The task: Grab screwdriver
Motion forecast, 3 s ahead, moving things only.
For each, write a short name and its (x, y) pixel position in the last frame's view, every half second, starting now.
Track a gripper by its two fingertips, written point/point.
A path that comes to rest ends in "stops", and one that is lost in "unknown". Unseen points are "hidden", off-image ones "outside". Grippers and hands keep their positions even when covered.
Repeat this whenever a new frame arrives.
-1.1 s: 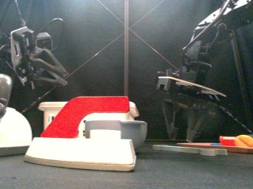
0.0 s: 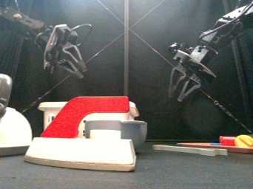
left gripper: (86, 71)/(82, 77) (76, 102)/(70, 105) (74, 121)/(66, 122) (74, 132)/(65, 132) (75, 136)/(65, 136) (75, 138)/(66, 138) (75, 139)/(67, 139)
right gripper: (170, 97)/(180, 101) (177, 97)/(185, 101) (178, 101)/(187, 105) (179, 102)/(188, 106) stops

